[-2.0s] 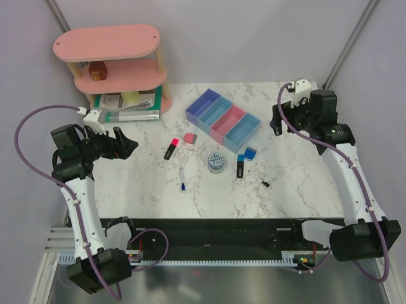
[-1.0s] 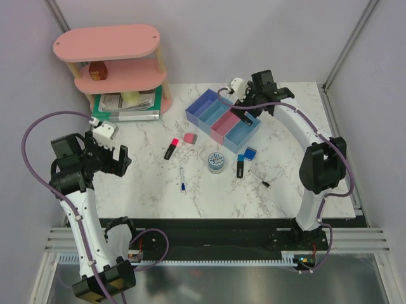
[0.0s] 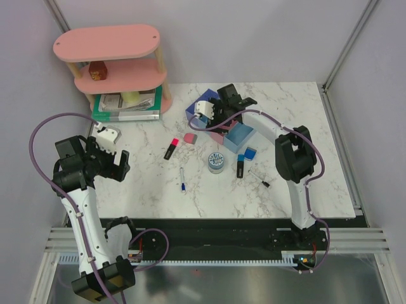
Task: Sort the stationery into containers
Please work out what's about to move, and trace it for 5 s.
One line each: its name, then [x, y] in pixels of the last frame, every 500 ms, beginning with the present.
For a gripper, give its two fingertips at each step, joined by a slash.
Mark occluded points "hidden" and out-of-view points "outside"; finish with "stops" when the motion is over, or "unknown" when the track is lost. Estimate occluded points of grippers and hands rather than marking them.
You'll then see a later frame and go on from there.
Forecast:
four-compartment blue and pink organizer: [223, 120] [224, 118] [225, 115] [229, 113] [234, 110] [235, 111] [235, 111] [235, 111] [235, 110] [233, 107] [231, 103]
robot's right gripper: [217, 130]/[219, 112] [213, 127]/[215, 112] [214, 119]/[218, 110] [223, 110]/[230, 103] [224, 105]/[233, 103] [227, 103]/[235, 104] [221, 102]/[234, 99] [240, 115]/[240, 115] [239, 142]/[239, 142] [222, 131]/[222, 131] [216, 124]/[216, 124]

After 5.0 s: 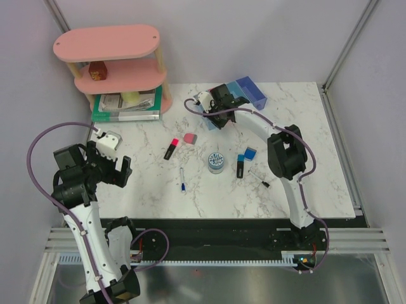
four-compartment blue and pink organizer: [232, 103] [230, 104] [228, 105] [229, 108] [229, 110] [226, 111] [222, 112] stops
robot's left gripper: [109, 160]/[131, 169] [111, 159]/[133, 169] [111, 160]/[133, 170] [111, 160]/[133, 170] [116, 160]/[137, 171] [130, 158]/[146, 172] [153, 148]/[164, 163] [160, 140]/[175, 150] [160, 143]/[175, 153] [169, 146]/[175, 151] [173, 144]/[174, 144]
robot's right gripper: [215, 125]/[215, 125] [254, 83]/[254, 83] [251, 97]/[251, 97] [251, 106]/[251, 106] [249, 114]/[249, 114] [240, 119]/[240, 119] [238, 112]/[254, 100] [241, 122]/[256, 109] [241, 121]/[256, 107] [241, 120]/[256, 107] [242, 117]/[258, 104]

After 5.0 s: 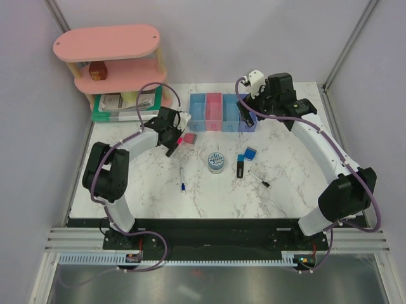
pink-capped black highlighter: [174, 147] [179, 148] [179, 148] [179, 148] [178, 148] [178, 148] [179, 147] [184, 128] [197, 106] [199, 105] [198, 109]
robot's left gripper: [173, 144]/[174, 144] [178, 134]/[184, 139] [172, 145]/[182, 150] [173, 144]/[184, 149] [172, 146]/[188, 153] [177, 148]/[179, 149] [179, 148]/[180, 149] [183, 134]/[185, 135] [198, 101]/[201, 102] [199, 106]/[202, 107] [198, 109]/[201, 110]
robot's right gripper: [242, 117]/[258, 104] [242, 118]/[258, 105] [242, 119]/[258, 106] [242, 120]/[258, 106] [242, 120]/[258, 107] [241, 120]/[257, 107] [241, 120]/[256, 107] [241, 120]/[256, 107] [242, 133]/[257, 121] [240, 158]/[253, 148] [236, 167]/[249, 158]

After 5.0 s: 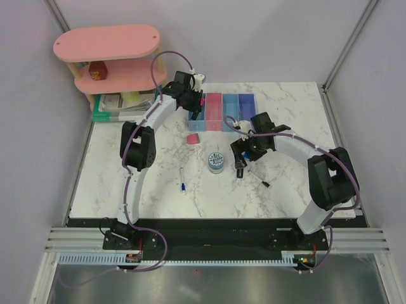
blue-capped black highlighter: [240, 166] [240, 166] [240, 166] [242, 165] [243, 161] [234, 145] [212, 121] [200, 101] [196, 100] [198, 109] [202, 116]
robot's left gripper: [198, 109]/[201, 110] [195, 108]/[204, 111] [194, 108]/[203, 111] [175, 94]/[186, 98] [159, 116]/[171, 121] [159, 137]/[170, 143] [160, 147]/[170, 154] [161, 154]/[169, 160] [162, 154]/[170, 161] [163, 156]/[172, 163] [167, 146]/[176, 153]
robot's right gripper: [236, 167]/[249, 159] [234, 171]/[246, 163] [236, 168]/[246, 162] [236, 162]/[242, 159] [238, 161]/[242, 159] [227, 132]/[231, 130] [203, 107]/[207, 105] [195, 96]/[198, 94] [192, 98]/[195, 97] [192, 105]/[198, 103] [196, 108]/[206, 102]

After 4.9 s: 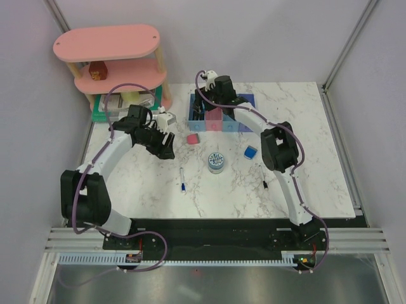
four-compartment blue and pink organizer: [222, 112] [222, 112] [222, 112] [222, 112] [225, 112] [225, 111] [225, 111] [225, 111] [220, 118] [216, 128] [213, 136]
pink-capped black highlighter: [195, 115] [195, 115] [195, 115] [195, 115] [198, 115] [198, 115] hidden [198, 115] [190, 124] [186, 136] [184, 143]
blue-capped black highlighter: [202, 116] hidden hidden [202, 116] [205, 116] [205, 116] [205, 116] [205, 116] [197, 125] [194, 136] [192, 144]
pink eraser: [193, 139] [193, 139] [193, 139] [193, 139] [194, 138] [192, 145] [193, 130] [193, 120] [190, 118] stops
robot's left gripper: [165, 150]/[174, 157] [179, 142]/[188, 150] [183, 131]/[191, 143] [188, 132]/[193, 145] [191, 135]/[194, 144] [191, 141]/[193, 148] [191, 124]/[194, 132] [189, 116]/[193, 124] [186, 113]/[190, 121] stops
robot's right gripper: [193, 107]/[203, 103] [211, 114]/[221, 104] [236, 119]/[247, 110] [236, 119]/[248, 111] [238, 119]/[249, 110] [247, 115]/[260, 108] [246, 111]/[258, 107] [236, 118]/[246, 114] [232, 120]/[235, 119] [228, 136]/[230, 135] [226, 139]/[235, 136]

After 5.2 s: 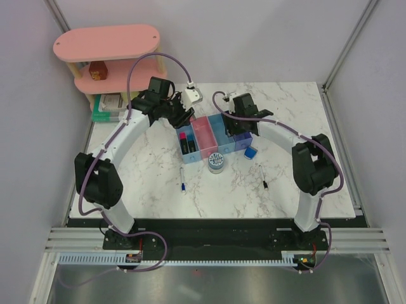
pink eraser: [190, 118] [208, 116] [226, 125] [223, 125] [219, 132] stops
blue eraser: [251, 153] [251, 153] [251, 153] [251, 153] [251, 153] [251, 153] [250, 153] [249, 152] hidden hidden [230, 124]
robot's left gripper: [186, 115]/[190, 123] [205, 113]/[209, 120] [223, 123]/[226, 130] [218, 123]/[222, 129] [215, 121]/[221, 132] [211, 106]/[219, 121] [193, 139]/[201, 153] [190, 145]/[197, 158] [188, 142]/[196, 155] [189, 135]/[198, 148] [181, 140]/[191, 154]
robot's right gripper: [227, 133]/[235, 129] [267, 108]/[278, 107] [260, 142]/[270, 137] [256, 144]/[266, 138] [255, 143]/[264, 138] [253, 144]/[263, 137] [245, 157]/[254, 150] [243, 159]/[251, 150] [246, 160]/[253, 152] [246, 143]/[254, 134] [227, 126]/[235, 118]

